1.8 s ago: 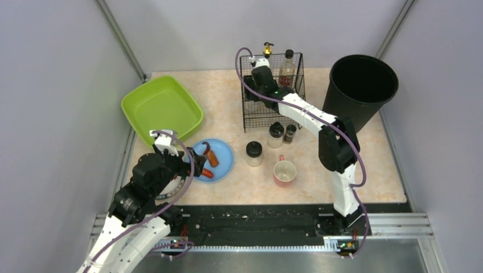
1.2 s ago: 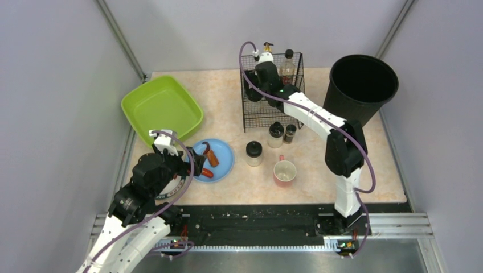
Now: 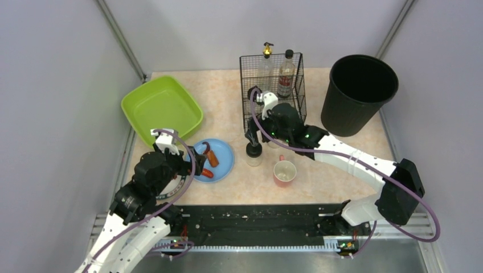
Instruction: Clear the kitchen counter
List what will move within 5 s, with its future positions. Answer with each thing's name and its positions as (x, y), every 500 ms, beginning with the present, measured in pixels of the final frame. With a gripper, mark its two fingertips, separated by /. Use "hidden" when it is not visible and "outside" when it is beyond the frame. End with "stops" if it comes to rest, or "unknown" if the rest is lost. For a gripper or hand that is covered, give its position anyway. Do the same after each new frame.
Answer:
glass jar with black lid and white contents: (254, 153) (254, 153) (254, 153) (254, 153) (254, 153) (254, 154) (250, 139) (251, 110) (267, 93) (276, 79) (272, 81)
robot's right gripper: (246, 134)/(262, 125) (244, 147)/(259, 137) (246, 152)/(262, 142) (246, 154)/(261, 145) (248, 154)/(260, 147) (247, 154)/(259, 147) (244, 140)/(256, 132) (246, 111)/(260, 103) (263, 89)/(279, 84) (272, 74)/(287, 71) (267, 78)/(282, 75)

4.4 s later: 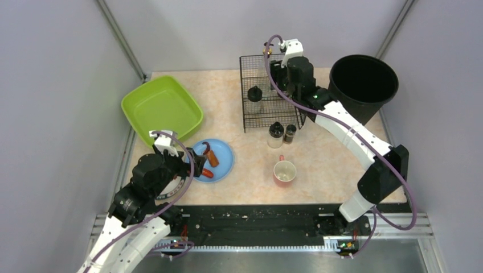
glass jar with black lid and white contents: (277, 78) (272, 80) (271, 86) (271, 93) (272, 96) stops
robot's right gripper: (272, 75)/(287, 72) (268, 77)/(282, 74) (266, 81)/(280, 79) (267, 87)/(280, 85) (267, 92)/(280, 90) (267, 92)/(280, 90) (266, 91)/(281, 90) (268, 89)/(284, 88) (270, 96)/(289, 94) (263, 117)/(281, 111) (265, 124)/(284, 118)

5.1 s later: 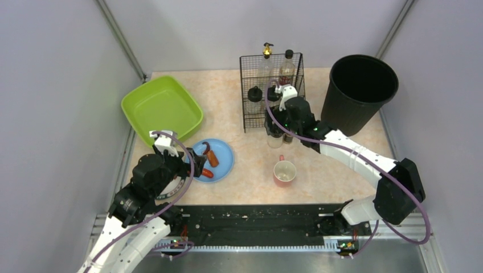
clear jar with black spout lid: (276, 135) (276, 135) (276, 135) (275, 136) (272, 138) (272, 136) (272, 137) (271, 138) (271, 138) (271, 139) (271, 123)
robot's right gripper: (265, 124)/(284, 118) (264, 126)/(283, 120) (263, 129)/(282, 123) (263, 131)/(280, 125) (260, 136)/(276, 130) (262, 143)/(278, 136) (263, 142)/(279, 136) (264, 141)/(280, 135) (263, 137)/(278, 131) (264, 137)/(276, 132) (263, 119)/(276, 115)

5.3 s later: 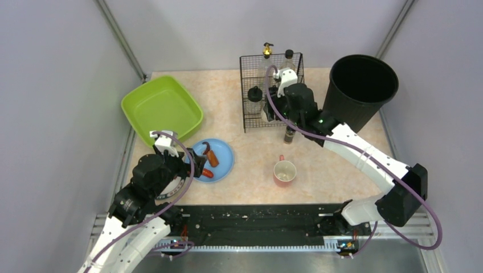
clear jar with black spout lid: (270, 109) (280, 95) (288, 84) (288, 82) (288, 83) (288, 88) (289, 93) (290, 95) stops
robot's right gripper: (265, 107)/(279, 102) (272, 93)/(287, 88) (285, 81)/(300, 78) (286, 79)/(300, 77) (286, 81)/(300, 79) (285, 84)/(299, 83) (286, 89)/(299, 89) (286, 89)/(299, 89) (286, 89)/(299, 89) (283, 88)/(298, 89) (286, 84)/(302, 85)

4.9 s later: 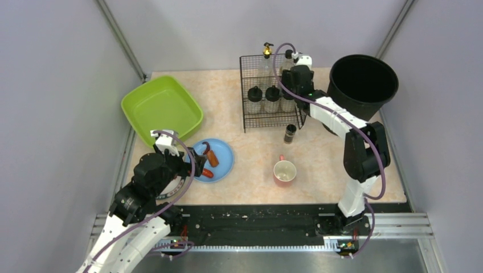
small dark spice shaker: (290, 134) (290, 134) (290, 134) (290, 134) (290, 134) (290, 134) (290, 134) (288, 134) (286, 129) (278, 120) (269, 110)
robot's right gripper: (285, 87)/(301, 87) (288, 85)/(304, 85) (281, 109)/(298, 106) (284, 122)/(301, 120) (284, 130)/(300, 127) (284, 130)/(299, 128) (285, 129)/(296, 128) (285, 129)/(294, 128) (283, 125)/(293, 123) (278, 108)/(288, 106) (267, 103)/(276, 100)

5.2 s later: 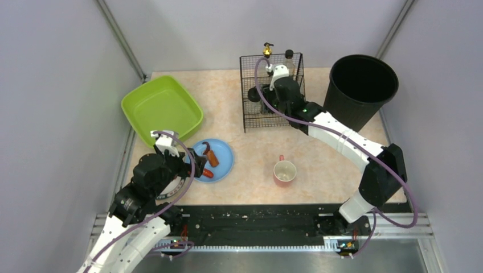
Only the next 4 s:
small dark spice shaker: (265, 105) (260, 108) (257, 112) (257, 112) (257, 112) (257, 112) hidden hidden (257, 112)
robot's right gripper: (262, 101)/(271, 99) (255, 104)/(263, 101) (252, 109)/(261, 106) (252, 109)/(261, 107) (252, 106)/(264, 102) (246, 111)/(260, 105) (242, 136)/(254, 128) (234, 148)/(246, 142) (230, 155)/(242, 151)

